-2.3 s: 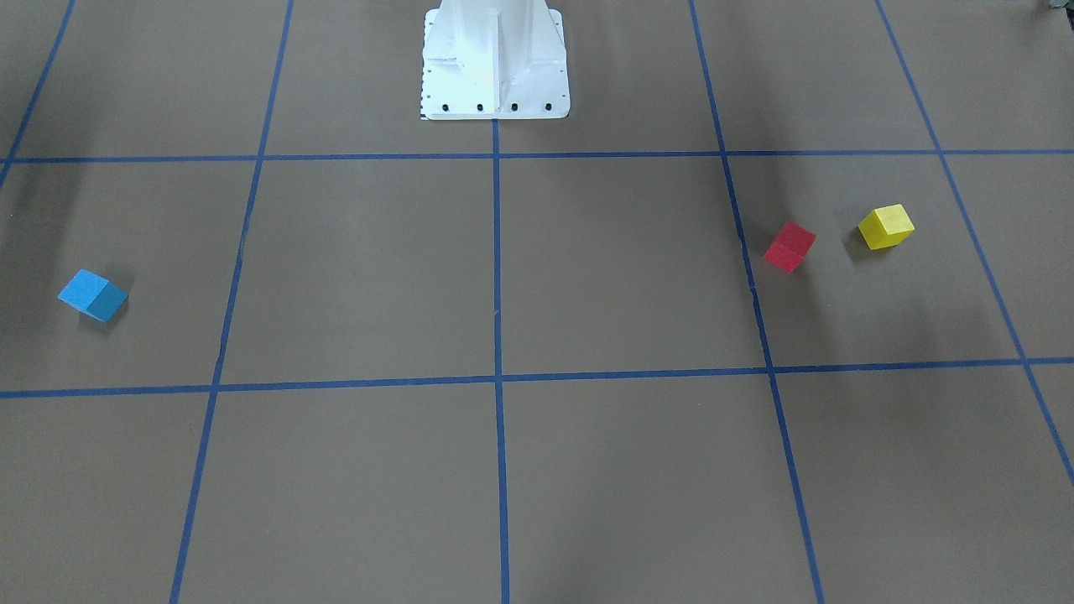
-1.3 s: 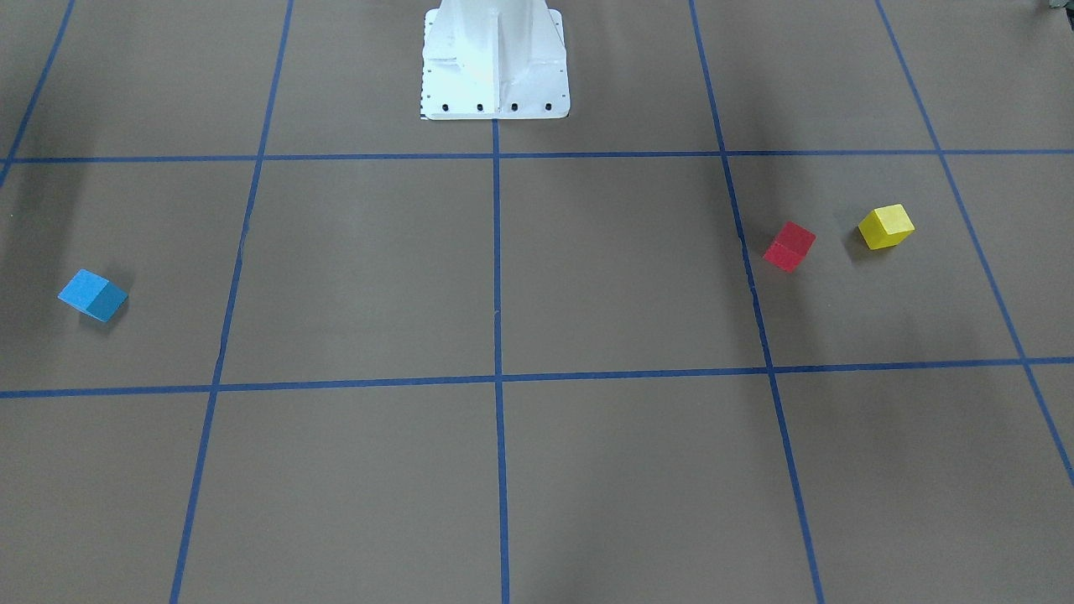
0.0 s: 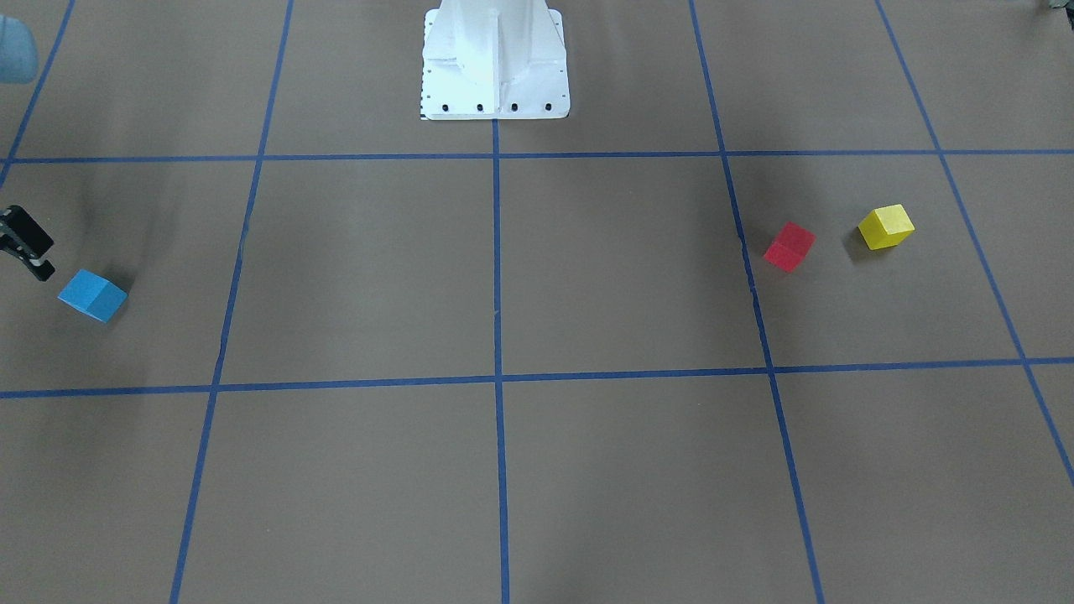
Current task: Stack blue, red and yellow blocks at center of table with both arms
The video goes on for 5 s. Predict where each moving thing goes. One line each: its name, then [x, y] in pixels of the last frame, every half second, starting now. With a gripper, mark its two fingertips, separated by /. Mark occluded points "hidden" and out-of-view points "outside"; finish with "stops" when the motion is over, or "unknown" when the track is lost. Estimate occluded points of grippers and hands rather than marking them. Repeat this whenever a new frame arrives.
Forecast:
blue block: [92, 295] [92, 295] [91, 295] [90, 294] [143, 299] [249, 309] [396, 300] [478, 296] [494, 303] stops
robot's right gripper: [45, 277]/outside [99, 298]/[44, 279] [108, 299]/[53, 280] [117, 302]/[66, 284] [121, 305]/[87, 297] [261, 317]/[225, 320] [444, 302]/[408, 309] [518, 296]/[484, 302] [524, 306]/[490, 309] [525, 305]/[469, 307] [491, 349]/[422, 350]

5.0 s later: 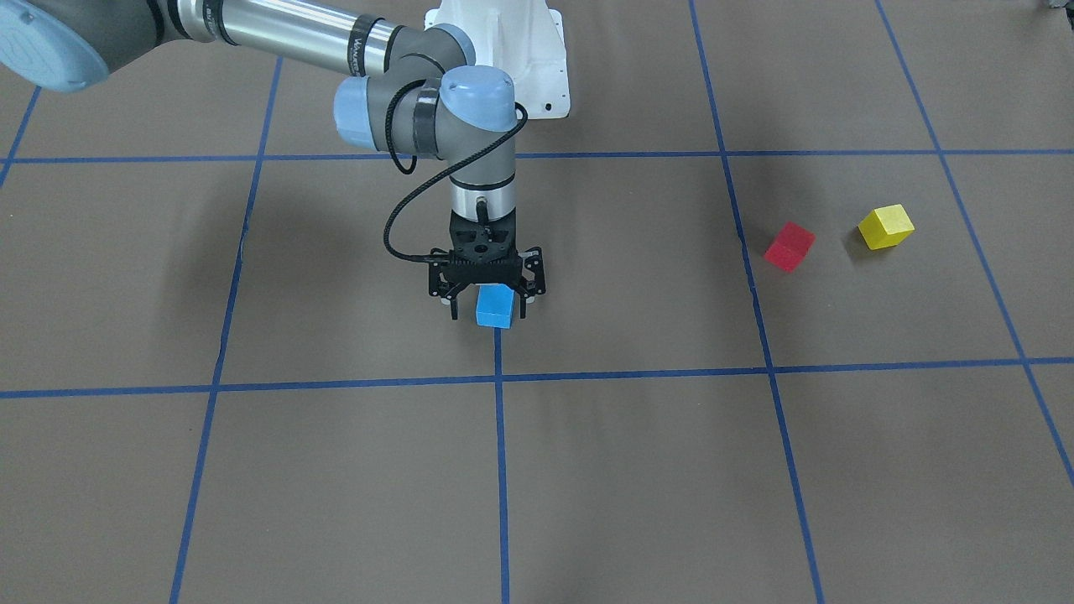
red block: [789, 247] [789, 247] [789, 247] [789, 247] [789, 247] [789, 247] [778, 248] [673, 261] [568, 274] [505, 283] [500, 285]
robot's left gripper: outside outside/[1072, 223] [960, 255]/[900, 220] [860, 255]/[807, 223] [820, 252]/[770, 224] [816, 256]/[767, 229] [797, 254]/[767, 238] [747, 253]/[716, 238] [607, 269]/[570, 261] [504, 286]/[467, 280] [509, 290]/[473, 284]
robot's right gripper: [499, 343]/[431, 343] [306, 403]/[223, 408] [6, 362]/outside outside outside outside outside outside stops

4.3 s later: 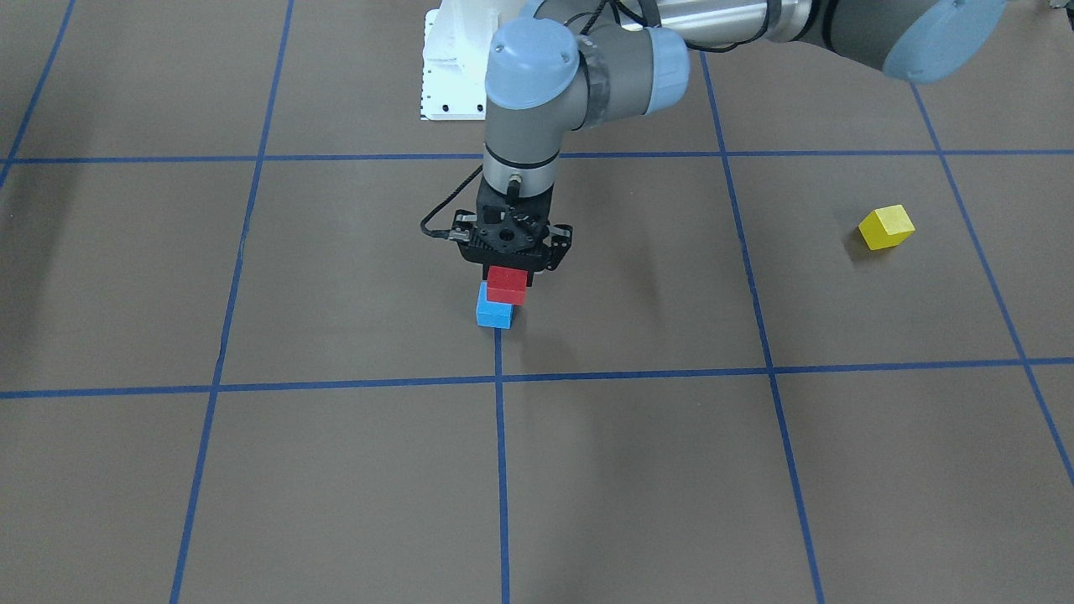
robot's left gripper: [527, 283]/[490, 277] [506, 289]/[470, 283] [509, 292]/[474, 285] [511, 294]/[476, 289] [518, 294]/[469, 286] [532, 290]/[469, 276] [672, 261]/[607, 242] [883, 226]/[817, 213] [934, 215]/[881, 218] [932, 215]/[884, 220] [916, 214]/[868, 220]

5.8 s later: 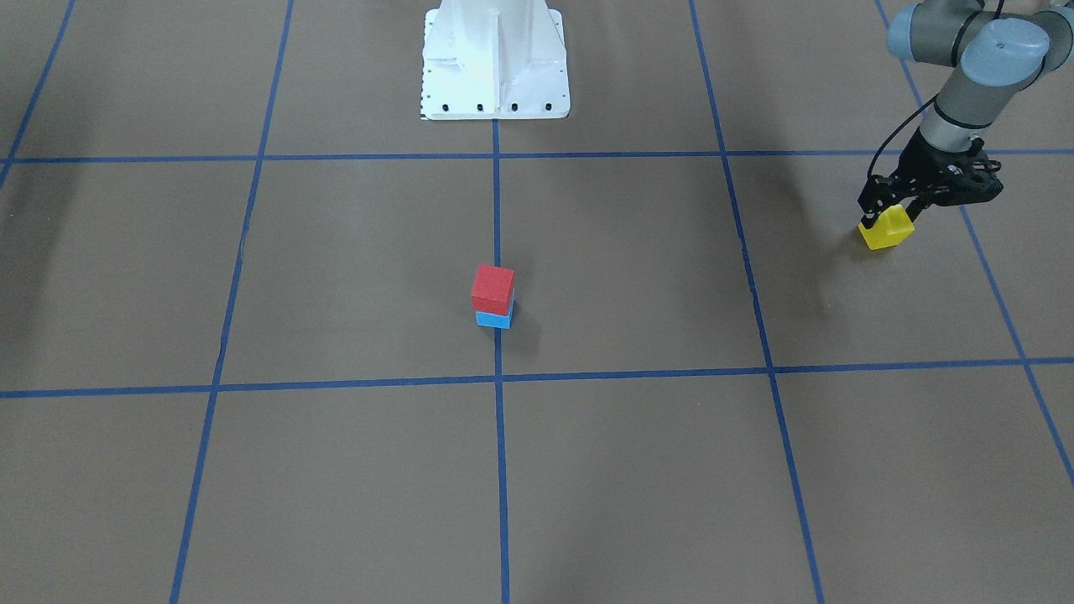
yellow block: [886, 226] [805, 244] [723, 262] [649, 274] [588, 275] [528, 276] [490, 276] stops
robot's left gripper: [907, 221]/[864, 226] [885, 225]/[855, 225] [802, 247]/[767, 245] [630, 284]/[591, 278] [516, 285]/[477, 277] [512, 281]/[475, 274] [511, 278]/[474, 271] [510, 276]/[473, 269] [510, 275]/[471, 267] [521, 264]/[457, 250] [650, 213]/[579, 193]

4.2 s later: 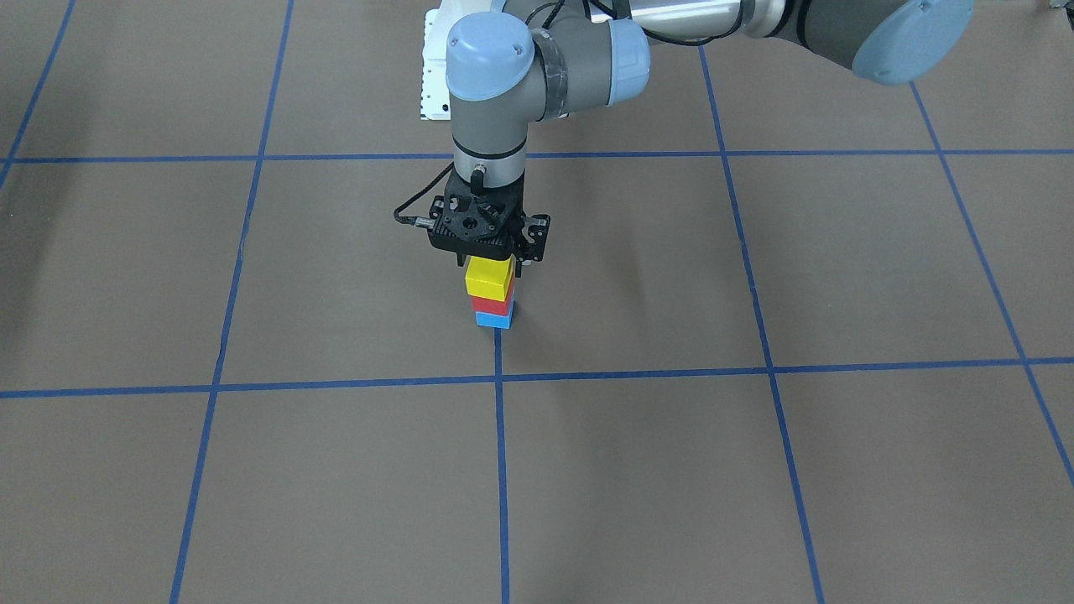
robot's left gripper: [513, 274]/[468, 265] [533, 248]/[468, 233] [732, 214]/[658, 192] [1040, 230]/[953, 203] outside outside outside stops

